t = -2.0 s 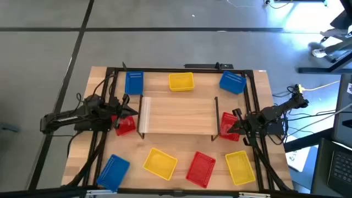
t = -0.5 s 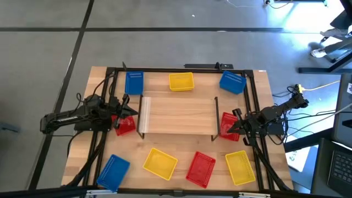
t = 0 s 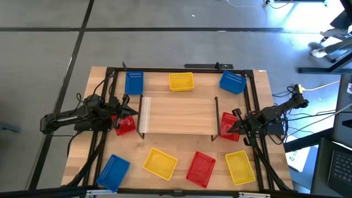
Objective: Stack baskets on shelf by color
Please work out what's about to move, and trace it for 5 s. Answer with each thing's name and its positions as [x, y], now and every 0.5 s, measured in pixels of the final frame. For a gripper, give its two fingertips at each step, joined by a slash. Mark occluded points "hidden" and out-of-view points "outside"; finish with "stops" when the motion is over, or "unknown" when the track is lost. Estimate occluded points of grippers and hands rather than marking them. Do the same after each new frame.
robot's left gripper: [137, 113]/[137, 113] [135, 100]/[135, 100] [135, 86]/[135, 86] [129, 80]/[129, 80] [125, 74]/[125, 74] [125, 75]/[127, 75] [134, 78]/[136, 78] [145, 81]/[147, 81] [142, 80]/[145, 80] stops
robot's right gripper: [227, 132]/[227, 132] [226, 127]/[226, 126] [225, 124]/[225, 124] [229, 112]/[229, 112] [229, 107]/[229, 107] stops

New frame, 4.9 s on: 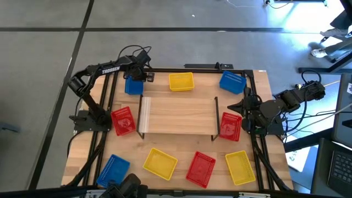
blue plastic basket: [134, 83] [134, 83] [134, 83] [135, 81] [144, 72] [150, 74] [152, 93] [153, 111] [155, 114] stops
robot's left gripper: [142, 79]/[145, 80] [142, 78]/[145, 78] [143, 82]/[145, 82] [145, 83]/[145, 83] [145, 77]/[145, 77] [155, 83]/[155, 83] [151, 106]/[151, 106] [143, 114]/[143, 114] [147, 119]/[147, 119] stops

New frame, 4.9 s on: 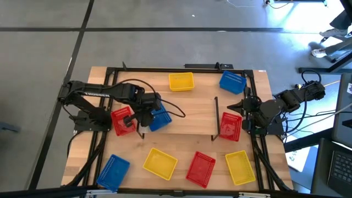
robot's left gripper: [148, 122]/[148, 122] [148, 118]/[146, 119] [152, 107]/[151, 109] [167, 103]/[166, 105] [168, 104]/[168, 104] [168, 102]/[168, 103] [148, 117]/[148, 117] [138, 128]/[138, 128] stops
robot's right gripper: [227, 108]/[227, 108] [227, 109]/[227, 109] [227, 108]/[227, 108] [226, 108]/[226, 108] [226, 108]/[226, 108] [224, 103]/[224, 103] [204, 109]/[204, 109] [185, 118]/[185, 118] [176, 126]/[176, 126] [169, 124]/[169, 124] [164, 120]/[164, 120]

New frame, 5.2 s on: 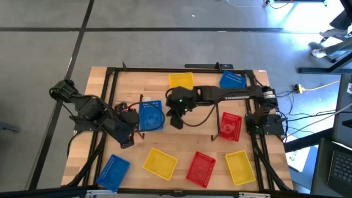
yellow plastic basket: [181, 81] [181, 81] [181, 81] [181, 81] [181, 81] [182, 82] [182, 82] [182, 76] [187, 74] [188, 80] [185, 97]
robot's left gripper: [137, 128]/[137, 128] [143, 112]/[143, 112] [145, 100]/[145, 100] [144, 90]/[144, 90] [145, 87]/[145, 87] [146, 87]/[146, 87] [146, 87]/[146, 87] [146, 87]/[146, 87] [146, 87]/[146, 87] [144, 82]/[144, 82] [145, 77]/[145, 77]
robot's right gripper: [166, 115]/[166, 115] [183, 85]/[183, 85] [188, 69]/[188, 69] [189, 74]/[192, 73] [192, 78]/[195, 77] [191, 81]/[194, 80] [192, 81]/[193, 81] [191, 71]/[191, 71] [196, 65]/[196, 65] [196, 67]/[196, 67] [189, 86]/[189, 86]

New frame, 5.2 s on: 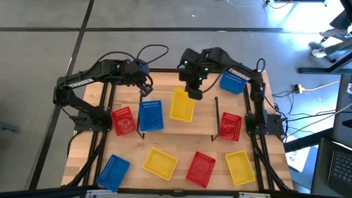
yellow plastic basket: [183, 104] [180, 115] [178, 114] stops
robot's left gripper: [146, 77]/[146, 77] [147, 78]/[147, 78] [147, 78]/[147, 78] [147, 79]/[147, 79] [151, 93]/[151, 93] [157, 92]/[157, 92] [161, 89]/[161, 89] [164, 87]/[164, 87] stops
robot's right gripper: [185, 91]/[185, 91] [182, 103]/[182, 103] [179, 102]/[179, 100] [181, 98]/[181, 96] [194, 88]/[194, 86] [221, 95]/[222, 94] [240, 109]/[241, 108] [233, 112]/[234, 110] [229, 113]/[230, 111] [233, 113]/[233, 112] [235, 116]/[236, 114]

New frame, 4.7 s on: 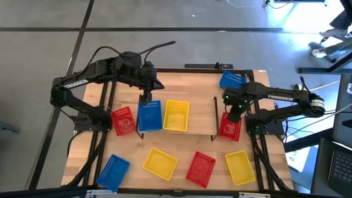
red plastic basket: [230, 127] [230, 127] [231, 127] [228, 125] [228, 123] [230, 112] [226, 101] [217, 96] [209, 96] [203, 103] [197, 111]
robot's right gripper: [233, 114]/[234, 112] [235, 117]/[236, 115] [235, 116]/[236, 114] [231, 117]/[232, 116] [233, 117]/[233, 117] [241, 103]/[241, 103] [239, 85]/[239, 85] [236, 73]/[236, 73] [209, 90]/[209, 90] [202, 98]/[202, 98] [200, 101]/[200, 100]

